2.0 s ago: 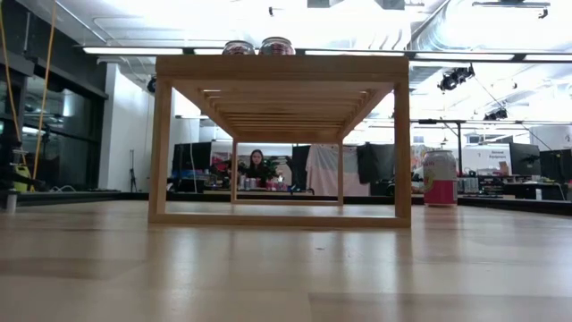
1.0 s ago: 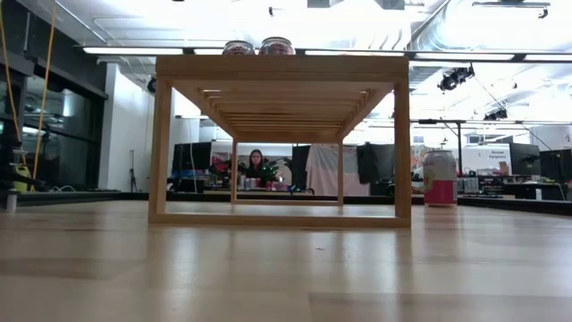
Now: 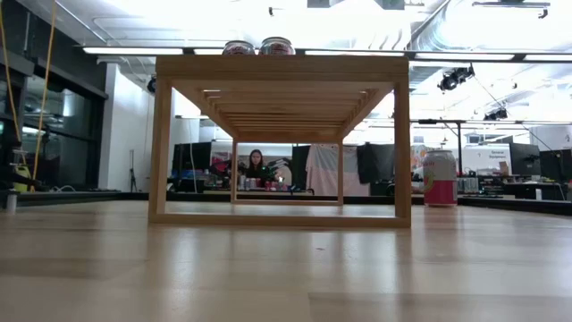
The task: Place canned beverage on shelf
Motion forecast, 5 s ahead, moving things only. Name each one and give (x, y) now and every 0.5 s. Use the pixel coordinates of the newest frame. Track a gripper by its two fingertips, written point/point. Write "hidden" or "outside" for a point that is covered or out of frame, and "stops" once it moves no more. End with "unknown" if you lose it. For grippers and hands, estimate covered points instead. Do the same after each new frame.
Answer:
silver and red soda can: hidden hidden hidden (372, 11) (337, 18) (291, 29) (289, 38) (287, 47) (300, 54) (314, 61) (321, 66)
robot's right gripper: outside outside outside outside outside (276, 12)/(288, 32) (269, 31)/(285, 42) (274, 36)/(290, 46) (318, 36)/(331, 49) (308, 44)/(324, 57) (308, 55)/(323, 64)

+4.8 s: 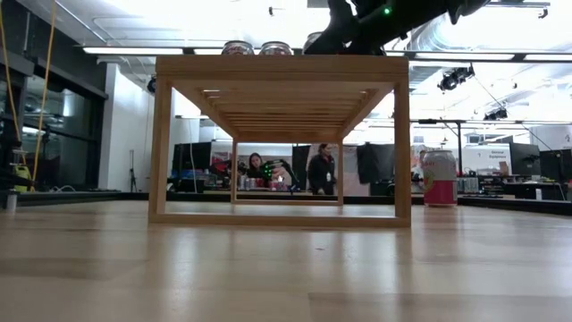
robot's right gripper: (308, 54)/(324, 64) (305, 52)/(325, 63) (307, 40)/(327, 52) outside/(355, 14) (338, 72)/(339, 73) (326, 78)/(326, 78) (321, 76)/(321, 76) (316, 67)/(316, 67) (330, 89)/(330, 89) (327, 93)/(327, 93) (325, 91)/(325, 91)

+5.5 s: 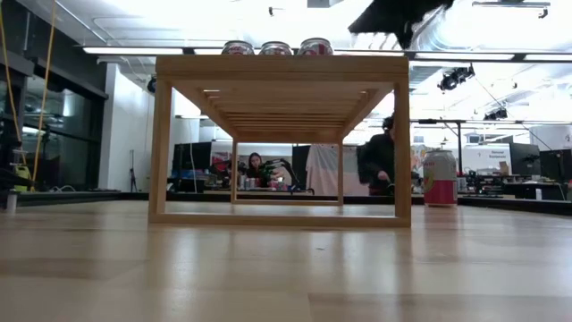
robot's right gripper: (346, 31)/(346, 31) outside outside outside outside outside outside outside/(361, 5) outside/(464, 47) (464, 146)/(513, 150) (433, 147)/(474, 151)

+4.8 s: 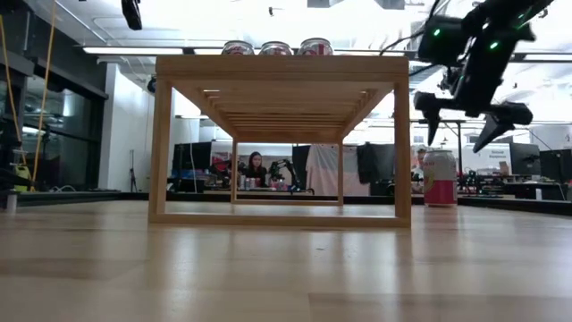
pink and white beverage can: (440, 178) (440, 178) (445, 170) (435, 112) (416, 32) hidden hidden hidden hidden hidden hidden
robot's right gripper: (431, 144)/(473, 151) (427, 157)/(465, 160) (424, 171)/(459, 170) (423, 113)/(445, 113) outside outside outside outside outside outside outside

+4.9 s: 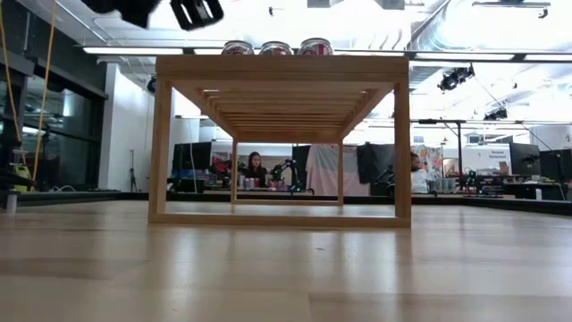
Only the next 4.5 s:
pink and white beverage can: hidden hidden hidden hidden (362, 0) (329, 2) (324, 19) (320, 28) (316, 28) (312, 26)
robot's left gripper: outside outside outside outside outside outside outside (276, 17)/outside (304, 53)/(318, 15) (312, 62)/(325, 32)
robot's right gripper: outside outside outside outside outside outside (316, 16)/(326, 40) (315, 8)/(321, 34) (313, 5)/(318, 31) (310, 0)/(315, 28)

